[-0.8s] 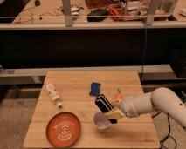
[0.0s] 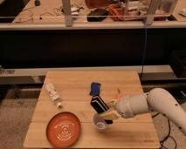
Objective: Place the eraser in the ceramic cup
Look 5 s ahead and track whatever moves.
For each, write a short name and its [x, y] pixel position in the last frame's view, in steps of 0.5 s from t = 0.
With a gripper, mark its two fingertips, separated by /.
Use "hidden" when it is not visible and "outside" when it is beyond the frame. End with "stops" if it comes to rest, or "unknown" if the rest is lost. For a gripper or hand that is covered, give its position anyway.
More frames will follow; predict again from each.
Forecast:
black eraser with white stripes: [101, 110] [99, 111] [96, 112] [95, 112] [94, 112] [93, 112] [94, 111] [95, 111] [96, 112] [97, 113] [96, 115]
robot's right gripper: [101, 114]/[101, 115] [98, 114]/[97, 116] [96, 115]/[96, 117] [96, 118]/[95, 119] [94, 118]/[94, 120] [93, 116]/[93, 117] [93, 115]/[93, 116] [94, 114]/[94, 115] [96, 115]/[96, 116] [96, 112]/[96, 122] [98, 107]/[98, 128]

